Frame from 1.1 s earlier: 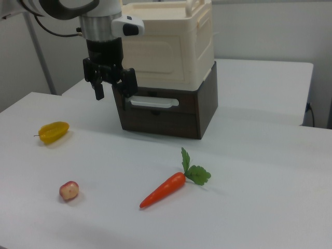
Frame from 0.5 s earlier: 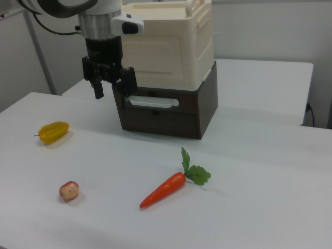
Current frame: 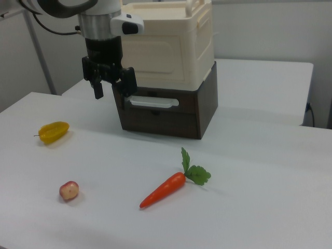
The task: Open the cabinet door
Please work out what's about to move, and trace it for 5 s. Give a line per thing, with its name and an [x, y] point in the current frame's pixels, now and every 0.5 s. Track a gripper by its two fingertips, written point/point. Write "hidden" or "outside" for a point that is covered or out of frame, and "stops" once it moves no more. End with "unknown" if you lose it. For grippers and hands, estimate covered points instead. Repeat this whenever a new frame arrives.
robot gripper: [99, 98]/[125, 108] [95, 94]/[121, 105] [97, 83]/[123, 94] [102, 69]/[128, 78] [103, 64]/[124, 72] [104, 58]/[120, 65] [106, 57]/[119, 63] [109, 56]/[118, 61] [111, 56]/[118, 60] [107, 63]/[113, 66] [106, 76]/[115, 80]

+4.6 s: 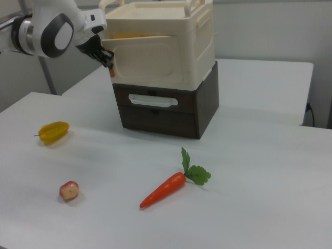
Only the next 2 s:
cream cabinet door: [143, 60] [147, 66] [153, 71] [163, 74] [174, 76]
robot gripper: [105, 66]/[112, 68] [106, 80]/[116, 84] [106, 92]/[120, 99] [107, 98]/[126, 106] [107, 104]/[132, 113]

